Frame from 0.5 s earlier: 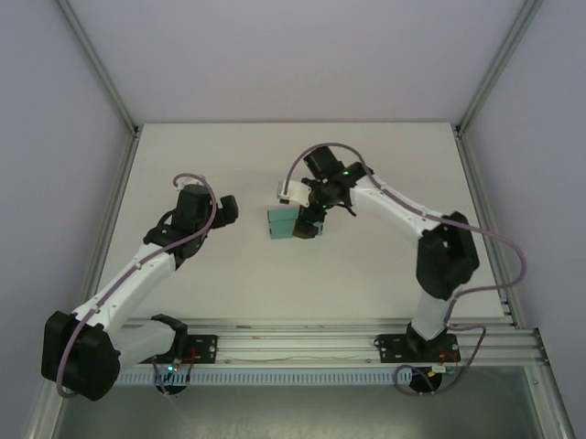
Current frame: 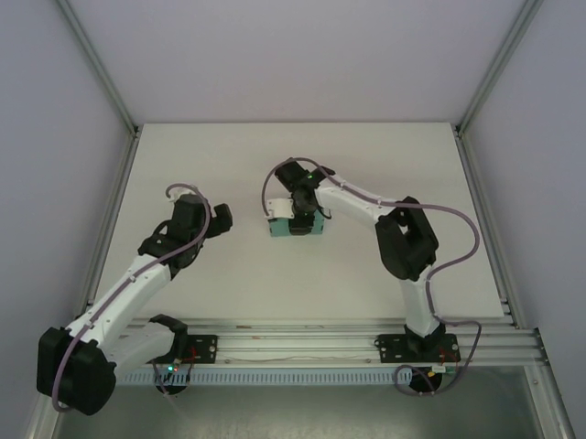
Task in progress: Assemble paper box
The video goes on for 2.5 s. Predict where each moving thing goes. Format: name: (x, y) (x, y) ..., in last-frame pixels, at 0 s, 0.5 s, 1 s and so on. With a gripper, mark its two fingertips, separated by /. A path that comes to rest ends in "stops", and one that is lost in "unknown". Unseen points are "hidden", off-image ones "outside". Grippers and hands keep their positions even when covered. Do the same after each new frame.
teal paper box: (296, 220) (306, 212) stops
robot's left gripper: (191, 218)/(224, 210) (187, 221)/(220, 212) (187, 221)/(220, 211) (164, 207)/(197, 199) (163, 209)/(195, 203) (165, 204)/(197, 199)
robot's right gripper: (292, 230)/(288, 215) (304, 221)/(300, 201) (300, 232)/(299, 198) (362, 205)/(393, 191) (394, 207)/(425, 209) (397, 201)/(429, 204)

